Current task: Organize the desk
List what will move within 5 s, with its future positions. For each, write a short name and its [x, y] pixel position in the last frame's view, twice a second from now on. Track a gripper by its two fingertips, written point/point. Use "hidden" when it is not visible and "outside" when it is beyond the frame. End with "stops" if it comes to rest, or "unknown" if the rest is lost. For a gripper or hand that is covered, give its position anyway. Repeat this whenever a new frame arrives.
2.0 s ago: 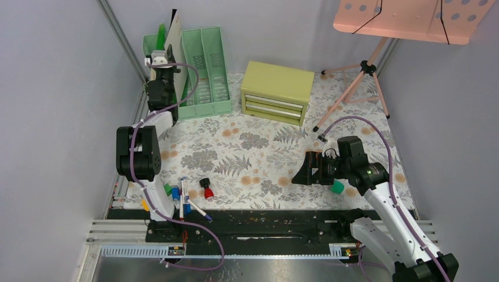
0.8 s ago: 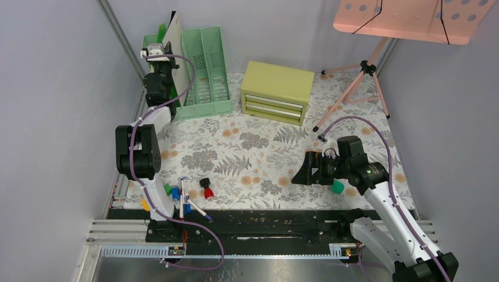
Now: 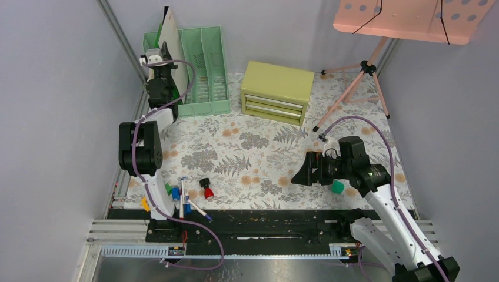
white board with black edge: [172, 54] [174, 61] [175, 65] stops
robot's left gripper: [163, 42]/[164, 42] [162, 63]/[184, 61] [144, 61]/[171, 58] [167, 118]/[185, 110] [209, 160]/[220, 147] [246, 169]/[260, 160] [269, 148]/[280, 140] [273, 125]/[281, 116] [264, 114]/[268, 104] [258, 105]/[259, 98] [260, 106]/[261, 100]
robot's right gripper: [292, 181]/[306, 180] [292, 180]/[306, 179] [293, 181]/[307, 179] [295, 181]/[309, 180] [297, 184]/[313, 185] [299, 182]/[315, 184] stops

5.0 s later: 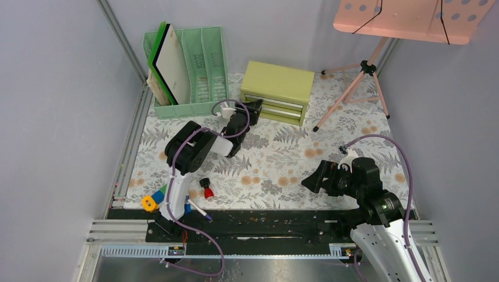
robot's left gripper: [260, 106]/[261, 99] [262, 103]/[262, 97] [263, 98]/[263, 95] [263, 99]/[263, 97] [262, 107]/[262, 105] [263, 118]/[263, 117] [255, 137]/[260, 130] [222, 134]/[234, 133] [183, 152]/[198, 149] [181, 154]/[198, 151] [185, 154]/[203, 150]
robot's right gripper: [302, 182]/[319, 184] [302, 182]/[318, 184] [302, 182]/[318, 184] [302, 182]/[318, 184] [302, 182]/[318, 184] [295, 166]/[312, 170] [285, 141]/[297, 151] [282, 127]/[286, 138] [268, 120]/[270, 127] [268, 113]/[269, 118] [267, 112]/[268, 115]

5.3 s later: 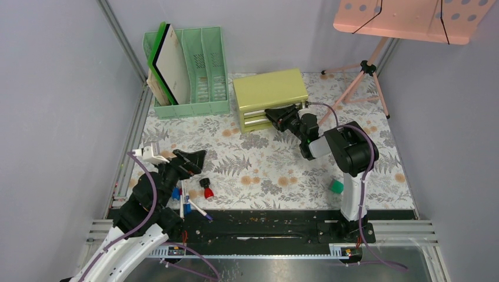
robot's left gripper: [187, 155]/[204, 150] [188, 155]/[205, 150] [190, 156]/[208, 151] [196, 150]/[217, 147] [195, 148]/[215, 145] [195, 152]/[215, 149] [196, 153]/[216, 150] [200, 144]/[223, 143] [221, 110]/[243, 111] [231, 105]/[249, 109] [236, 105]/[249, 107]
robot's right gripper: [266, 109]/[267, 113] [265, 108]/[266, 111] [264, 105]/[264, 105] [266, 107]/[266, 111] [267, 106]/[267, 110] [265, 105]/[265, 109] [264, 102]/[265, 107] [264, 101]/[264, 102] [264, 103]/[264, 104] [267, 108]/[267, 109] [269, 115]/[269, 115]

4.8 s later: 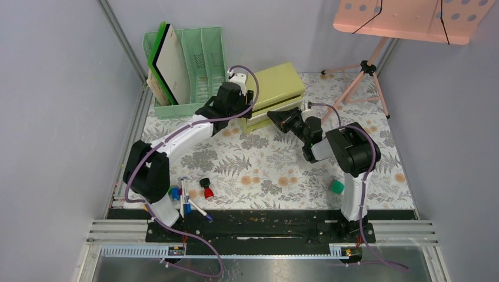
yellow-green drawer cabinet: [270, 97] [269, 93] [269, 92] [268, 92] [268, 92] [268, 92] [268, 92] [268, 91] [268, 90] stops
robot's left gripper: [236, 105]/[250, 108] [233, 106]/[247, 108] [232, 104]/[246, 106] [220, 103]/[238, 105] [211, 110]/[230, 113] [211, 134]/[229, 135] [210, 141]/[228, 140] [208, 142]/[225, 141] [207, 146]/[224, 145] [206, 150]/[223, 149] [205, 151]/[222, 150]
robot's right gripper: [268, 112]/[268, 113] [269, 118]/[269, 118] [271, 121]/[271, 122] [268, 111]/[272, 121] [267, 111]/[269, 115] [268, 120]/[268, 120] [267, 116]/[270, 122] [261, 104]/[263, 109] [260, 100]/[261, 105] [259, 99]/[260, 102] [258, 99]/[258, 99]

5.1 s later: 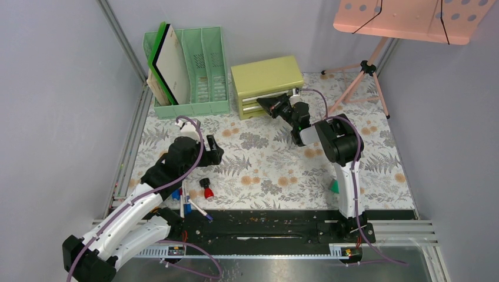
robot's left gripper: [205, 151]/[222, 150] [205, 151]/[223, 150] [215, 110]/[235, 110] [236, 74]/[254, 74] [239, 76]/[255, 75] [240, 76]/[255, 76] [240, 77]/[255, 76] [240, 77]/[254, 77] [238, 80]/[252, 80] [230, 95]/[246, 94] [209, 119]/[226, 119]
robot's right gripper: [258, 99]/[258, 99] [261, 101]/[262, 106] [261, 101]/[263, 107] [262, 96]/[263, 101] [260, 94]/[260, 97] [260, 93]/[260, 96] [259, 91]/[259, 92] [260, 94]/[260, 95] [262, 103]/[262, 104] [265, 110]/[266, 117] [272, 132]/[277, 141]

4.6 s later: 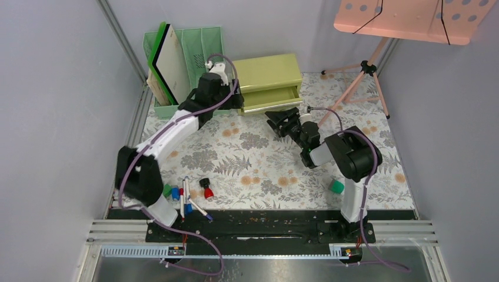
red and black stamp: [207, 189] [207, 189] [207, 189] [207, 189] [208, 187] [213, 184] [218, 178] [227, 160] [239, 138] [255, 110] [263, 93]
robot's left gripper: [226, 99]/[243, 98] [204, 133]/[221, 132] [197, 173]/[213, 165] [196, 188]/[213, 180] [200, 189]/[213, 184] [206, 186]/[214, 183] [217, 175]/[225, 172] [226, 155]/[232, 153] [236, 133]/[243, 134] [258, 101]/[265, 103] [261, 85]/[268, 85]
robot's right gripper: [266, 112]/[268, 119] [273, 138]/[280, 147] [290, 162]/[305, 170] [295, 174]/[312, 182] [297, 176]/[314, 184] [297, 175]/[314, 184] [297, 175]/[314, 184] [296, 174]/[313, 182] [304, 165]/[321, 173] [324, 159]/[344, 167] [328, 166]/[348, 174]

